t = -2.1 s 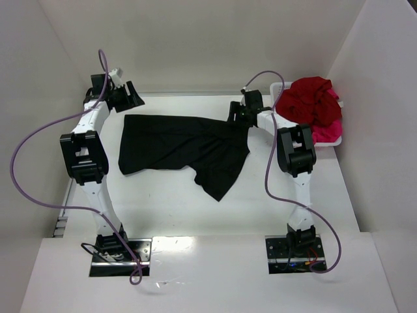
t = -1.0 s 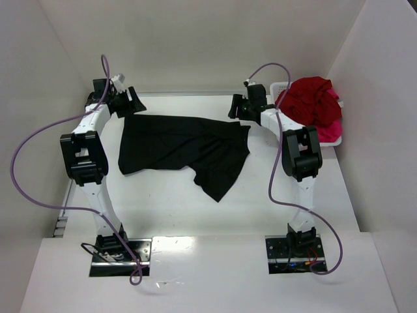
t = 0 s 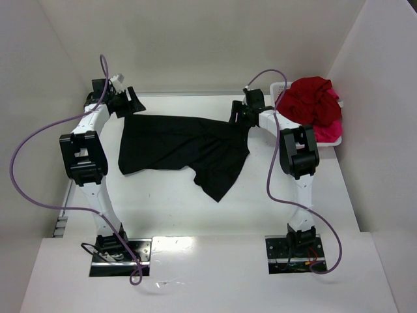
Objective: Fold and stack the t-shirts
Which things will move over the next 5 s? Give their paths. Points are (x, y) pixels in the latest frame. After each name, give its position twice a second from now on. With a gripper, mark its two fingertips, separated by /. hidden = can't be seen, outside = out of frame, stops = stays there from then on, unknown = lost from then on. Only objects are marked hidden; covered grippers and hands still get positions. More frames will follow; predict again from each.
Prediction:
robot's left gripper: (133, 113)/(145, 109) (133, 113)/(145, 109) (134, 114)/(145, 110) (136, 118)/(147, 114) (137, 119)/(148, 115) stops
robot's right gripper: (229, 123)/(242, 124) (233, 124)/(236, 124) (235, 129)/(235, 129) (223, 141)/(235, 141) (226, 127)/(243, 130) (224, 136)/(238, 137) (227, 135)/(229, 135) (218, 152)/(219, 152) (214, 153)/(228, 151) (210, 138)/(222, 138) (208, 145)/(212, 145)

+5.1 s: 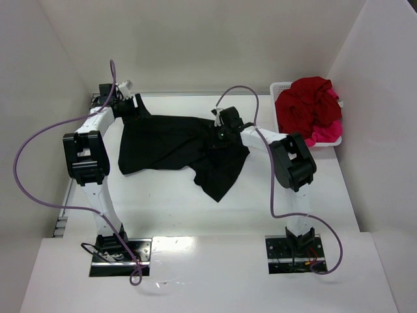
black t-shirt: (186, 148) (186, 148) (186, 148) (186, 148) (187, 146) (188, 144) (191, 139) stops
robot's left gripper: (140, 120)/(151, 116) (139, 120)/(151, 117) (135, 115)/(148, 111) (133, 120)/(146, 118) (137, 125)/(142, 123) (137, 123)/(142, 122) (140, 111)/(146, 110) (140, 112)/(146, 111) (123, 111)/(135, 108) (128, 151)/(144, 145) (139, 164)/(152, 159)
robot's right gripper: (207, 148)/(210, 147) (199, 155)/(209, 153) (222, 127)/(233, 128) (230, 137)/(243, 138) (236, 134)/(239, 134) (236, 123)/(239, 124) (239, 112)/(243, 113) (240, 113)/(250, 115) (246, 108)/(265, 113) (235, 149)/(256, 152) (232, 158)/(250, 162)

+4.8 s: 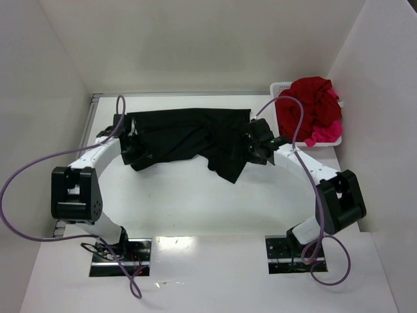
black t-shirt: (192, 139) (192, 139) (192, 139) (190, 140) (189, 140) (189, 140) (189, 140) (193, 147) stops
robot's left gripper: (138, 162)/(151, 157) (137, 163)/(150, 158) (139, 164)/(146, 162) (137, 164)/(137, 164) (136, 161)/(136, 161) (137, 161)/(137, 161) (134, 161)/(134, 161) (131, 160)/(131, 160) (129, 162)/(132, 161) (125, 163)/(138, 159) (132, 179)/(144, 171)
robot's right gripper: (232, 157)/(251, 161) (231, 162)/(249, 165) (231, 162)/(249, 166) (230, 163)/(246, 165) (223, 170)/(238, 172) (229, 173)/(240, 174) (235, 174)/(235, 174) (251, 174)/(251, 174) stops

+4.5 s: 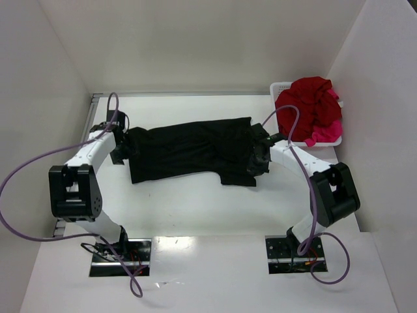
black t-shirt: (194, 150) (194, 150) (194, 150) (194, 150) (194, 150) (194, 150) (193, 150) (192, 147) (192, 143) (192, 140) (191, 138)
robot's left gripper: (125, 163)/(138, 159) (132, 179)/(144, 171) (132, 184)/(142, 177) (128, 184)/(139, 175) (130, 189)/(137, 183) (133, 186)/(135, 185) (133, 181)/(133, 181) (131, 155)/(131, 155) (131, 150)/(131, 150) (131, 146)/(131, 146) (129, 141)/(129, 141)
robot's right gripper: (253, 175)/(253, 175) (253, 175)/(253, 175) (252, 174)/(252, 174) (252, 175)/(252, 175) (252, 175)/(252, 175) (252, 175)/(252, 175) (252, 174)/(252, 174) (245, 152)/(245, 152) (240, 143)/(240, 143) (241, 133)/(241, 133) (239, 129)/(239, 129)

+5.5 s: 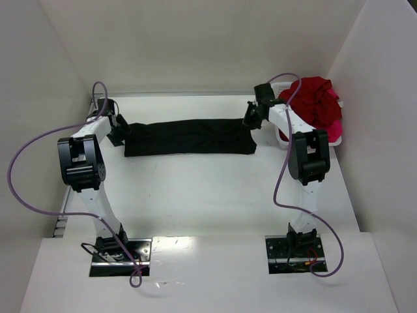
black t-shirt: (190, 138) (190, 138) (190, 138) (190, 138) (190, 138) (190, 138) (190, 138) (190, 138) (190, 138) (189, 143) (187, 148)
robot's left gripper: (123, 144)/(132, 137) (118, 130)/(131, 122) (136, 127)/(150, 122) (132, 125)/(147, 121) (131, 128)/(146, 123) (131, 128)/(146, 123) (131, 130)/(146, 126) (132, 142)/(147, 140) (138, 147)/(143, 146) (144, 152)/(146, 152) (169, 175)/(171, 175)
robot's right gripper: (241, 128)/(242, 128) (231, 123)/(246, 129) (220, 139)/(236, 141) (216, 141)/(228, 142) (219, 132)/(224, 132) (213, 115)/(229, 117) (227, 126)/(227, 126) (227, 140)/(227, 140) (228, 142)/(228, 142) (226, 133)/(226, 133) (222, 125)/(223, 125)

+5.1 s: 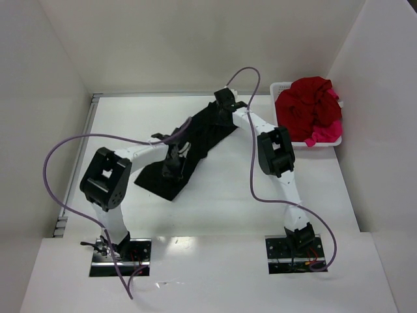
black t-shirt: (187, 149) (188, 151) (188, 151) (188, 151) (191, 152) (196, 159) (199, 166) stops
robot's left gripper: (175, 184)/(177, 184) (194, 194)/(196, 195) (172, 175)/(176, 175) (163, 176)/(163, 176) (167, 180)/(167, 180) (193, 200)/(193, 200) (190, 198)/(190, 198) (198, 177)/(201, 178) (205, 193)/(205, 193) (206, 197)/(206, 197) (206, 198)/(206, 198)
robot's right gripper: (221, 124)/(221, 124) (213, 117)/(214, 117) (226, 117)/(227, 117) (225, 128)/(225, 128) (219, 118)/(219, 118) (213, 114)/(214, 114) (213, 114)/(214, 114) (219, 110)/(220, 110) (212, 123)/(212, 123) (212, 120)/(212, 120) (213, 117)/(213, 117)

